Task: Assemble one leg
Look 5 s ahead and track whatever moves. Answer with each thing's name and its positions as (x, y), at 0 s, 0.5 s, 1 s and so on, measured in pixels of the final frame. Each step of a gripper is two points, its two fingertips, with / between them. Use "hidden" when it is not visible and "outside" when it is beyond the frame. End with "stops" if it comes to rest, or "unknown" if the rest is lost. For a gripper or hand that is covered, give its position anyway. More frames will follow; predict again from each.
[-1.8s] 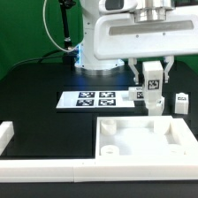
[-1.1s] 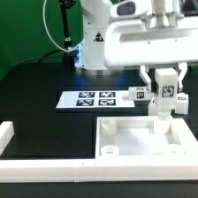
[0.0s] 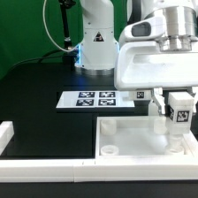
white table leg with tags: (179, 117) (176, 126) (179, 130) (179, 130) (179, 130) (179, 130) (174, 129) (174, 130) (176, 131) (179, 131) (179, 131)
gripper: (170, 116)/(187, 115) (166, 125)/(182, 124) (168, 129)/(184, 129) (161, 129)/(191, 128) (158, 113)/(196, 110) (156, 122)/(194, 120) (166, 122)/(184, 122) (166, 122)/(184, 125) (166, 121)/(175, 127) (164, 119)/(178, 130) (162, 116)/(196, 123)

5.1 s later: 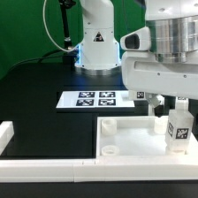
white table leg with tags: (179, 131) (179, 131) (175, 131) (175, 131) (177, 132) (177, 132) (177, 132) (177, 132) (177, 132) (179, 134) (176, 133)
gripper: (161, 116)/outside (163, 121)/(189, 122) (169, 121)/(186, 123) (176, 119)/(183, 125) (174, 118)/(184, 127) (164, 118)/(196, 126) (157, 121)/(196, 123) (168, 121)/(185, 123) (169, 119)/(179, 126) (174, 118)/(177, 125) (165, 121)/(195, 131)

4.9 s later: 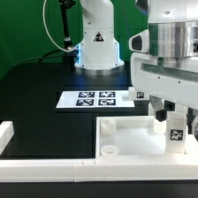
gripper: (164, 121)/(191, 131) (159, 123)/(196, 130) (160, 126)/(196, 130) (170, 127)/(186, 131) (170, 124)/(176, 130) (180, 125)/(180, 133) (175, 124)/(196, 134) (165, 125)/outside (163, 128)/(195, 129) (168, 127)/(183, 131) (174, 125)/(178, 132)

